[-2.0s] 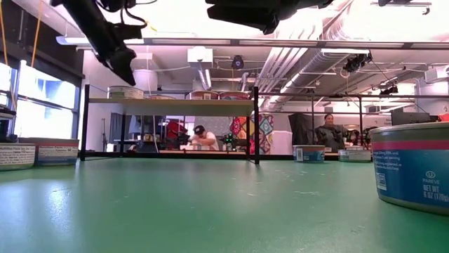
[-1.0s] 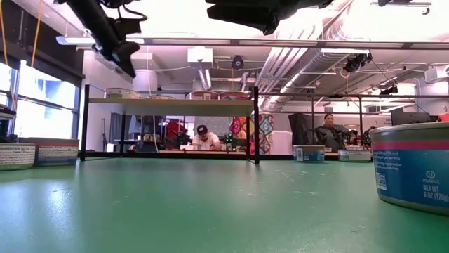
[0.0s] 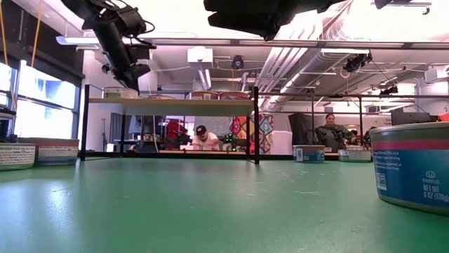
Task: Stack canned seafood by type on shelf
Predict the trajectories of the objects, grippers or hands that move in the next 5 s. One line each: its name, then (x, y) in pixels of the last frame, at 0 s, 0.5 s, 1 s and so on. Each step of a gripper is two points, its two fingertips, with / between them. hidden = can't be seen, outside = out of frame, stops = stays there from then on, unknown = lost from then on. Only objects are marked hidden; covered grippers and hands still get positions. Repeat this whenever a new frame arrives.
blue and pink salmon can: (434, 168) (434, 168) (434, 168) (404, 167) (259, 160) (220, 158) (215, 157) (214, 157) (215, 157) stops
robot's left gripper: (137, 95)/(137, 95) (139, 75)/(139, 75) (164, 50)/(164, 50) (159, 46)/(159, 46) (173, 28)/(173, 28) (220, 98)/(220, 98) (222, 144)/(222, 144) (222, 132)/(222, 132) (224, 128)/(224, 128) (222, 145)/(222, 145) (221, 141)/(221, 141)
robot's right gripper: (205, 6)/(208, 21) (214, 8)/(216, 23) outside/(423, 62) (444, 102)/(442, 104) (223, 85)/(223, 85) (298, 60)/(298, 60) (311, 66)/(311, 66) (280, 90)/(278, 94) (279, 92)/(277, 97) (277, 91)/(273, 96) (269, 94)/(267, 98)

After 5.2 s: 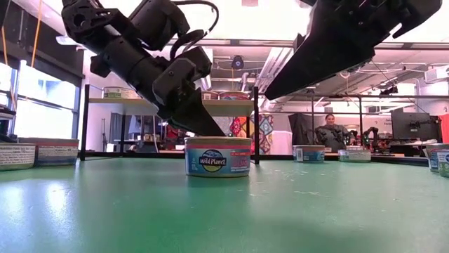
blue and pink salmon can: (218, 157) (219, 150) (203, 141) (210, 142) (209, 142) (206, 120) (214, 69) (227, 79) (231, 89) stops
robot's left gripper: (220, 142)/(220, 142) (217, 146)/(217, 146) (211, 154)/(211, 154) (213, 149)/(213, 149) (184, 115)/(184, 115) (146, 109)/(146, 109) (120, 88)/(120, 88) (119, 83)/(119, 83) stops
robot's right gripper: (269, 93)/(266, 97) (253, 135)/(254, 129) (245, 136)/(246, 130) (238, 123)/(236, 112) (223, 131)/(212, 126) (206, 123)/(203, 121) (212, 53)/(213, 43) (229, 89)/(231, 79) (223, 89)/(226, 74) (211, 63)/(215, 61) (273, 70)/(272, 70)

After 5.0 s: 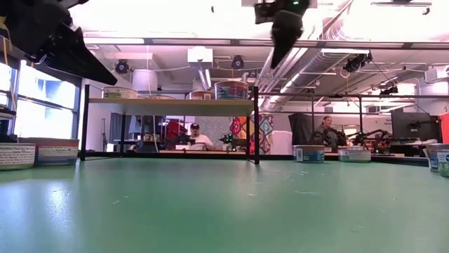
blue and pink salmon can: (309, 154) (308, 154) (308, 154) (301, 155) (261, 156) (222, 158) (205, 158) (209, 153) (223, 145) (236, 142) (228, 142)
robot's left gripper: (116, 82)/(116, 82) (134, 89)/(134, 89) (157, 90)/(157, 90) (154, 89)/(154, 89) (155, 89)/(155, 89) (180, 51)/(180, 51) (204, 89)/(204, 89) (215, 143)/(215, 143) (212, 162)/(212, 162) (214, 155)/(214, 155) (191, 109)/(191, 109)
robot's right gripper: (273, 70)/(272, 70) (306, 131)/(306, 131) (303, 150)/(303, 150) (300, 155)/(300, 155) (304, 154)/(304, 154) (229, 142)/(229, 142) (231, 60)/(231, 60) (239, 65)/(239, 65) (246, 99)/(245, 101) (276, 126)/(272, 122) (246, 133)/(237, 129)

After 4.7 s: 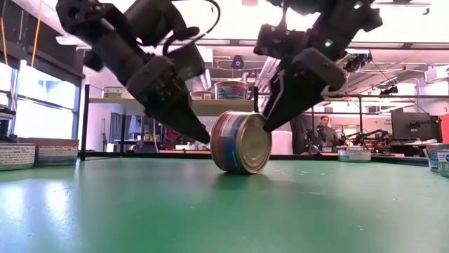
blue and pink salmon can: (241, 143) (219, 142) (198, 141) (198, 141) (198, 141) (198, 141) (201, 142) (207, 142) (214, 131) (215, 102) (216, 73)
robot's left gripper: (207, 142)/(207, 142) (190, 92)/(190, 92) (212, 65)/(212, 52) (187, 61)/(179, 63) (166, 60)/(161, 60) (188, 99)/(186, 90) (183, 112)/(192, 115) (200, 118)/(217, 120) (215, 124)/(232, 126) (228, 131)/(240, 135) (209, 57)/(216, 62)
robot's right gripper: (265, 131)/(260, 128) (235, 130)/(229, 130) (215, 106)/(223, 115) (247, 82)/(254, 100) (245, 76)/(257, 92) (244, 75)/(257, 92) (245, 76)/(258, 94) (246, 78)/(259, 95) stops

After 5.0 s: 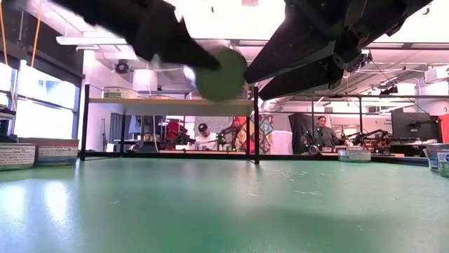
blue and pink salmon can: (216, 73) (206, 73) (196, 73) (192, 76) (194, 82) (196, 85) (196, 91) (196, 91) (198, 91) stops
robot's left gripper: (209, 57)/(216, 62) outside/(183, 1) (189, 57)/(190, 67) (192, 70)/(191, 81) (194, 74)/(193, 84) (195, 74)/(197, 86) (198, 68)/(201, 76) (181, 73)/(185, 75) (190, 88)/(191, 88) (200, 71)/(202, 71) (197, 82)/(198, 82)
robot's right gripper: (246, 79)/(259, 96) (246, 79)/(259, 97) (244, 83)/(258, 98) (244, 83)/(258, 98) (244, 83)/(258, 98) (244, 83)/(258, 98) (244, 83)/(258, 98) (244, 83)/(258, 98) (244, 83)/(258, 99) (244, 83)/(258, 98) (258, 81)/(271, 95)

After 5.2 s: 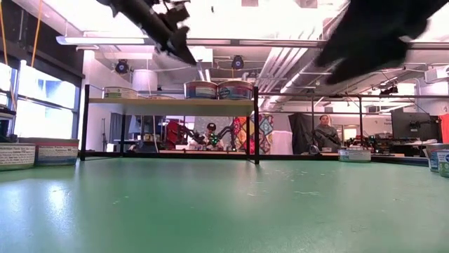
green Bumble Bee tuna can: (446, 164) (446, 164) (446, 164) (432, 166) (387, 166) (346, 167) (342, 171) (321, 173) (317, 174) (311, 172) (273, 167)
robot's left gripper: (195, 63)/(195, 63) (184, 32)/(184, 32) (154, 33)/(154, 33) (140, 10)/(140, 10) outside outside (189, 36)/(189, 36) (244, 58)/(244, 58) (270, 70)/(270, 70) (264, 152)/(264, 152) (241, 147)/(241, 147)
robot's right gripper: (314, 66)/(324, 83) outside outside (416, 153)/(416, 153) (268, 171)/(268, 171) (284, 99)/(284, 99) (397, 149)/(397, 149) (299, 151)/(299, 151) (330, 92)/(330, 92) (402, 91)/(402, 91) (379, 112)/(379, 112)

